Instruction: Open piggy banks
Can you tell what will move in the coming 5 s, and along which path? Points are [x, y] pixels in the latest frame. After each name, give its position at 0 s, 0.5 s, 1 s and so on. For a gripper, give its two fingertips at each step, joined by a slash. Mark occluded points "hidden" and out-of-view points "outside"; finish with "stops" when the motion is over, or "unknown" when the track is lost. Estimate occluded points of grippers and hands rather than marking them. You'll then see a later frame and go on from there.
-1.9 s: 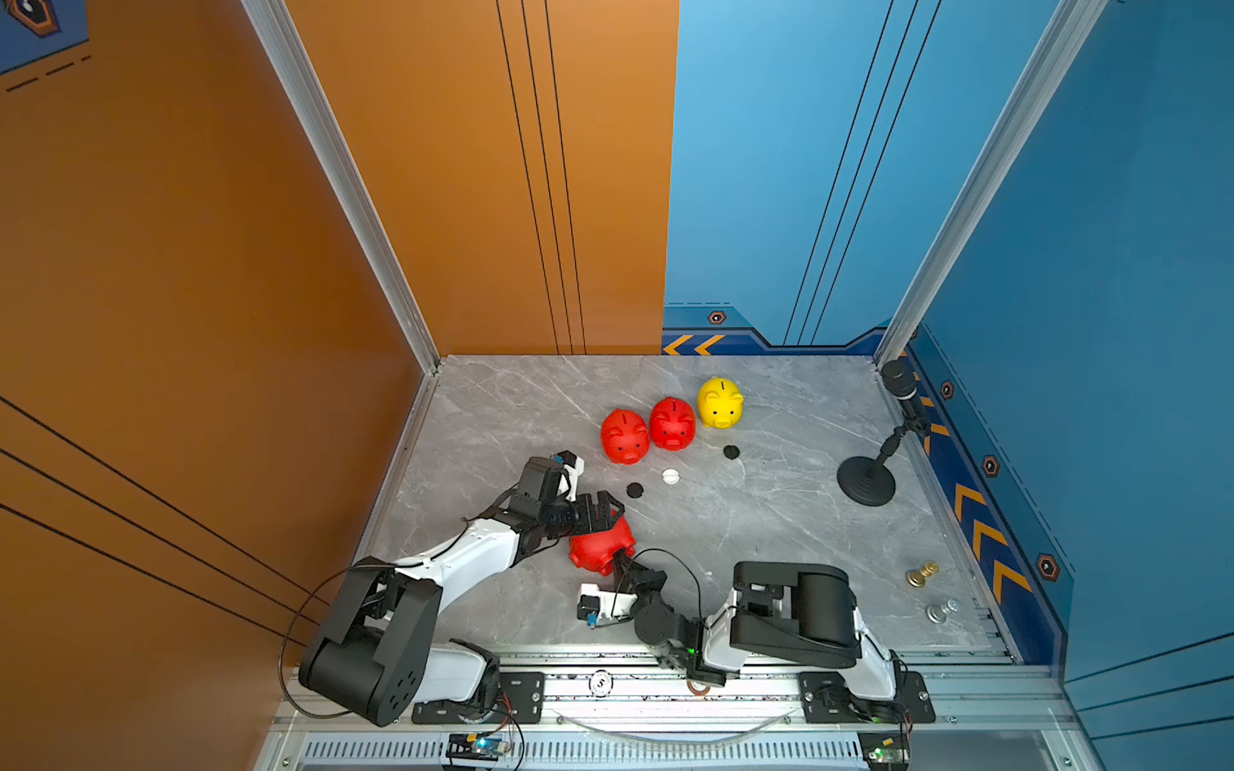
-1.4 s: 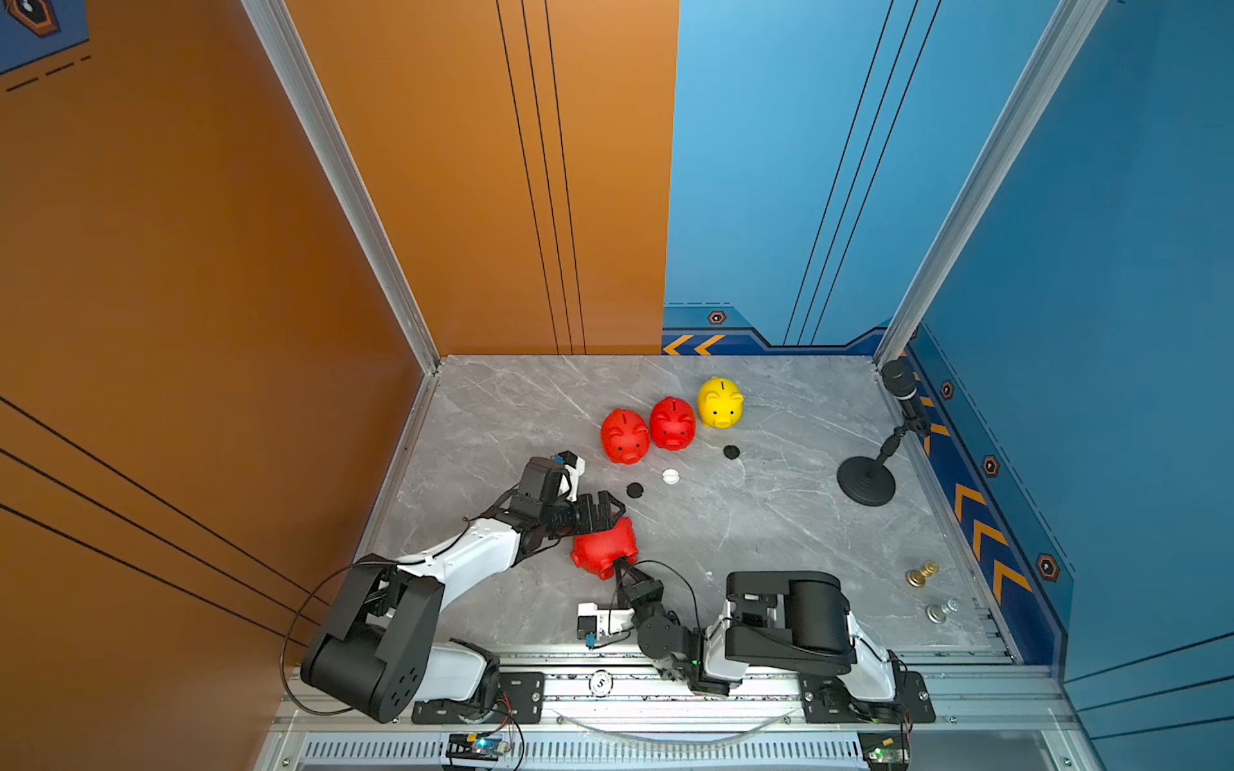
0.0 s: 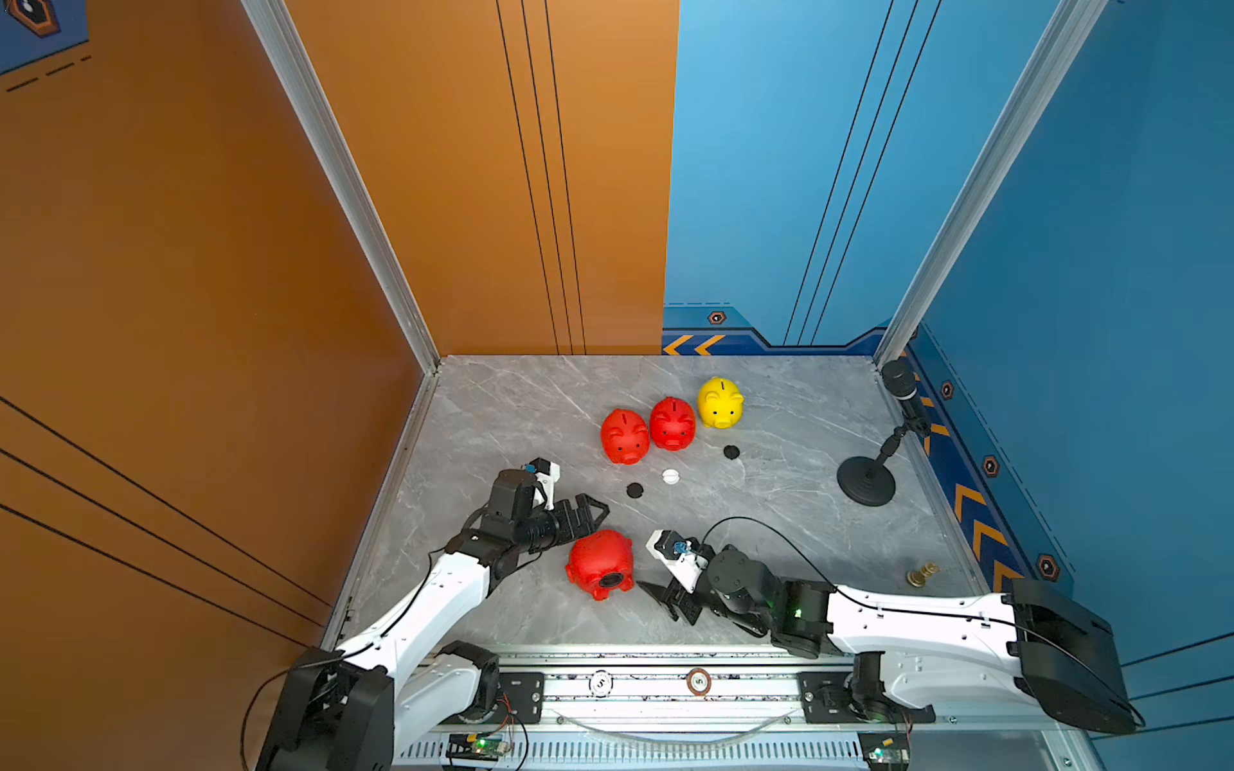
robot's left gripper: [573, 523]/[607, 509] [541, 520]/[575, 500] [542, 536]/[576, 514] [552, 529]/[583, 508] [546, 536]/[576, 513] [551, 555]/[577, 529] [561, 565]/[580, 536] [574, 570]/[594, 543] [578, 577]/[599, 550] [578, 580]/[601, 552] [593, 573]/[620, 544]
robot's right gripper: [639, 581]/[659, 548] [597, 623]/[618, 599] [595, 574]/[622, 570] [592, 546]/[623, 554] [594, 539]/[626, 550] [594, 532]/[618, 543] [605, 524]/[626, 538] [612, 523]/[632, 539] [610, 522]/[631, 537] [608, 523]/[630, 538] [598, 509]/[629, 516]

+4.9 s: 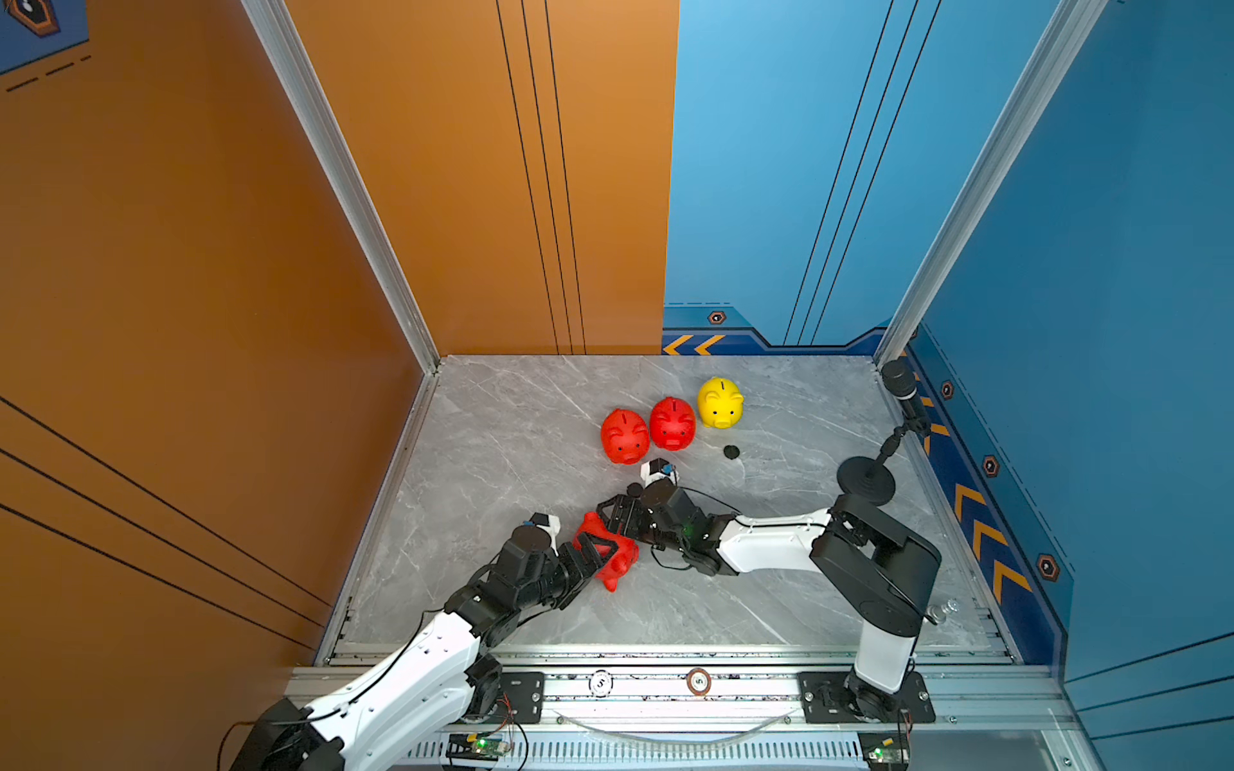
red piggy bank: [607, 549] [609, 540] [611, 530] [639, 567] [654, 596] [662, 603] [668, 604] [666, 607] [668, 603] [667, 589] [651, 563]
robot's left gripper: [590, 574]/[616, 546] [591, 559]/[617, 530] [591, 548]/[615, 516] [606, 486]/[625, 459] [610, 463]/[627, 442] [580, 499]/[608, 479] [566, 544]/[602, 524] [593, 590]/[635, 591] [617, 639]/[665, 644] [635, 595]/[677, 586] [617, 566]/[655, 552]
robot's right gripper: [598, 511]/[628, 520] [601, 499]/[634, 502] [603, 493]/[637, 491] [609, 509]/[643, 504] [628, 527]/[665, 518] [648, 527]/[687, 512] [664, 556]/[702, 535] [689, 562]/[725, 542] [698, 571]/[738, 552] [701, 584]/[742, 567] [685, 586]/[721, 570]

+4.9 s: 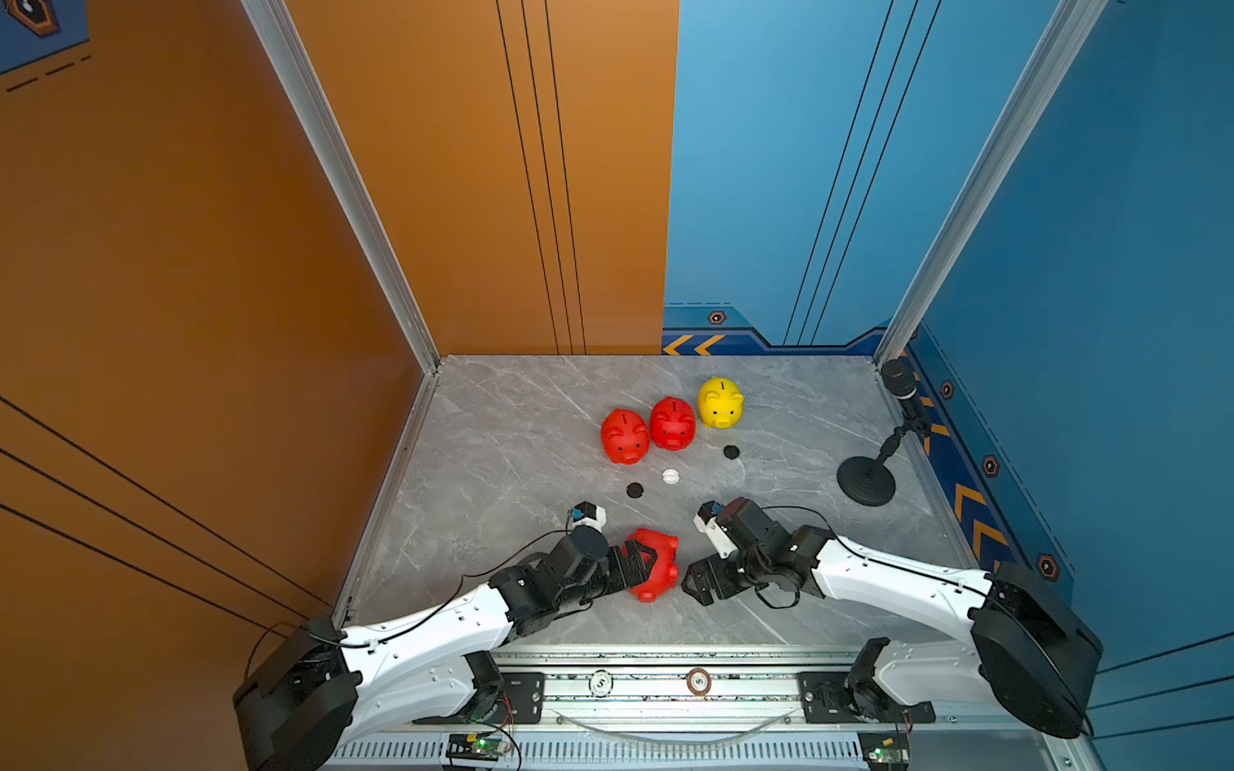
red piggy bank: [652, 563] [650, 563] [645, 563] [640, 563] [631, 558] [629, 548] [628, 541] [624, 538] stops
robot's left gripper: [617, 567]/[655, 554] [618, 563]/[655, 551] [588, 548]/[622, 531] [568, 555]/[602, 536] [560, 559]/[593, 541] [578, 563]/[607, 548] [594, 566]/[618, 547] [591, 561]/[608, 534] [590, 566]/[605, 532] [602, 551]/[615, 520] [599, 551]/[614, 523]
robot's right gripper: [684, 587]/[722, 570] [672, 572]/[698, 568] [657, 556]/[683, 567] [636, 547]/[671, 560] [614, 548]/[656, 557] [620, 526]/[650, 538] [621, 520]/[647, 534] [619, 519]/[643, 534] [617, 519]/[641, 534] [620, 514]/[642, 530] [623, 512]/[647, 528]

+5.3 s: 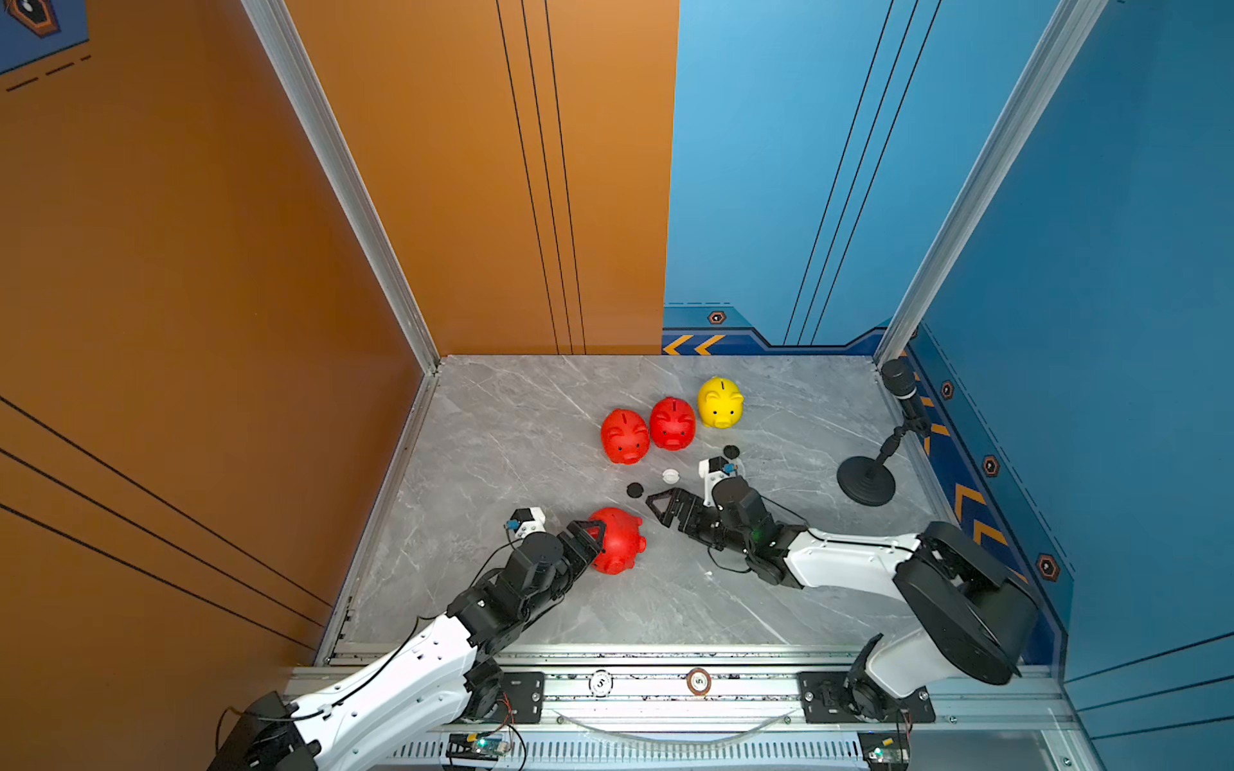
red piggy bank: [615, 540] [623, 539] [642, 542] [642, 545] [641, 547] [641, 549] [635, 544] [604, 516] [610, 496] [626, 486] [632, 488]
robot's left gripper: [582, 551]/[603, 524] [601, 530]/[643, 527] [618, 531]/[662, 547] [618, 531]/[667, 547] [620, 534]/[669, 552] [616, 544]/[663, 561] [610, 539]/[649, 545] [572, 520]/[588, 500] [590, 505]/[587, 477] [609, 491]/[602, 468] [615, 493]/[609, 473]
robot's right gripper: [647, 501]/[677, 516] [667, 506]/[702, 512] [684, 504]/[719, 510] [692, 508]/[727, 514] [691, 509]/[726, 515] [690, 510]/[726, 514] [683, 517]/[716, 511] [657, 527]/[674, 515] [653, 529]/[666, 515] [663, 507]/[674, 501] [659, 499]/[665, 502]

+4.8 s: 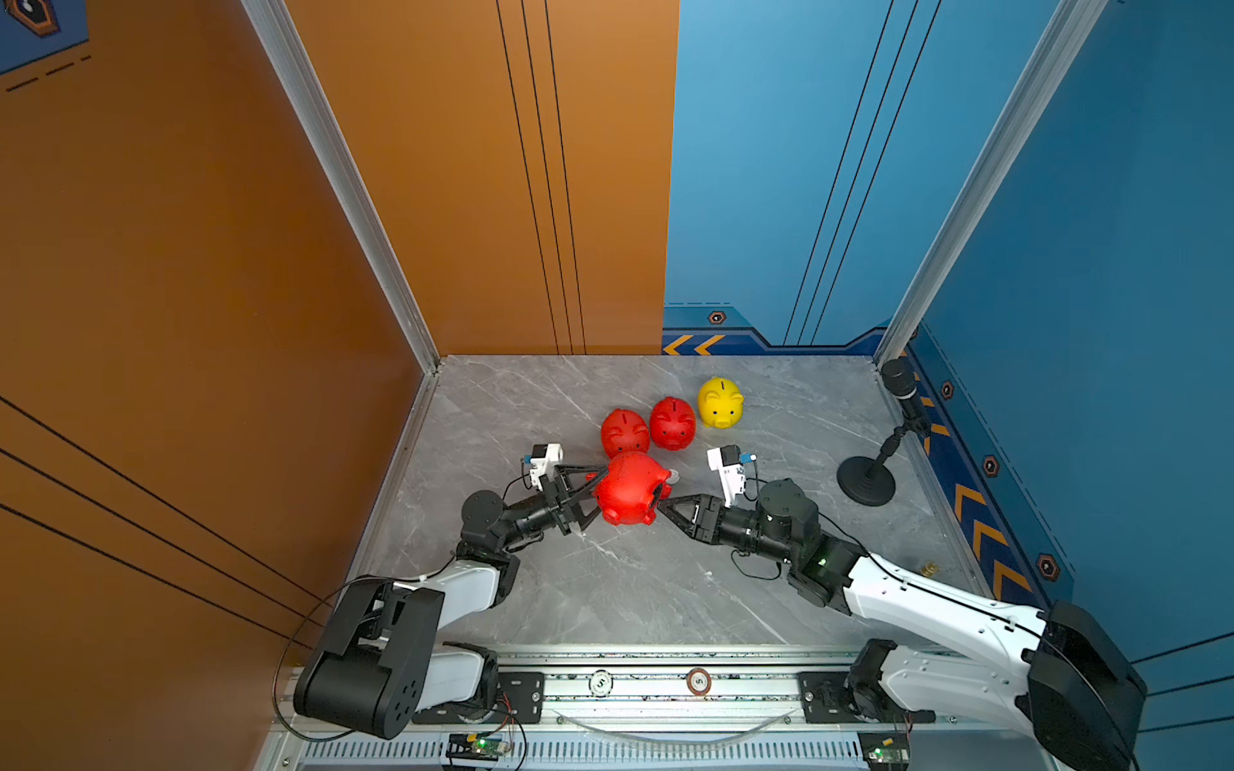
red piggy bank: [630, 488] [634, 488] [636, 484] [636, 482] [632, 472] [623, 470] [615, 493] [613, 503] stops
robot's left gripper: [613, 492]/[607, 471] [616, 493]/[611, 473] [619, 488]/[614, 470] [619, 485]/[615, 471] [615, 478]/[611, 463] [605, 478]/[599, 464] [598, 497]/[591, 480] [593, 505]/[588, 485] stops
robot's right gripper: [660, 504]/[667, 505] [658, 495]/[662, 499] [658, 490]/[661, 494] [656, 487]/[658, 490] [652, 476]/[652, 478] [643, 474]/[643, 475] [636, 501]/[636, 500] [640, 525]/[641, 524] [661, 525]/[668, 516] [637, 524]/[645, 514] [626, 513]/[635, 504]

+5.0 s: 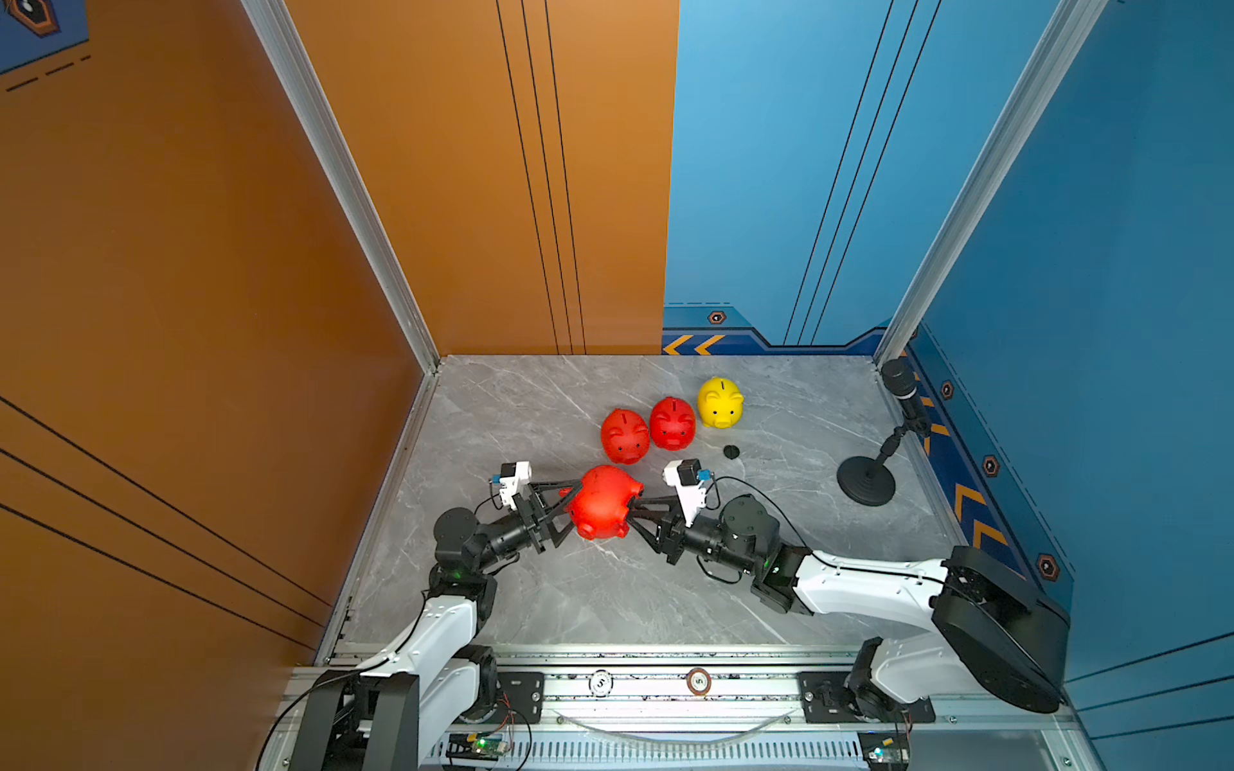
red piggy bank: [604, 501] [601, 496] [598, 491] [596, 491] [594, 511] [595, 525] [592, 532] [592, 542] [582, 527] [573, 509] hidden
robot's left gripper: [586, 507]/[581, 486] [583, 502]/[579, 481] [582, 500]/[578, 479] [577, 494]/[573, 475] [579, 502]/[578, 484] [582, 520]/[583, 499] [572, 522]/[579, 501] [577, 538]/[589, 516] [552, 520]/[579, 507] [549, 474]/[588, 474] [563, 444]/[610, 446]
robot's right gripper: [626, 513]/[635, 504] [625, 503]/[629, 498] [619, 504]/[625, 498] [614, 493]/[614, 493] [614, 526]/[615, 525] [620, 548]/[620, 546] [644, 539]/[645, 538] [631, 551]/[644, 534] [636, 559]/[659, 535] [651, 574]/[676, 549] [651, 626]/[671, 598]

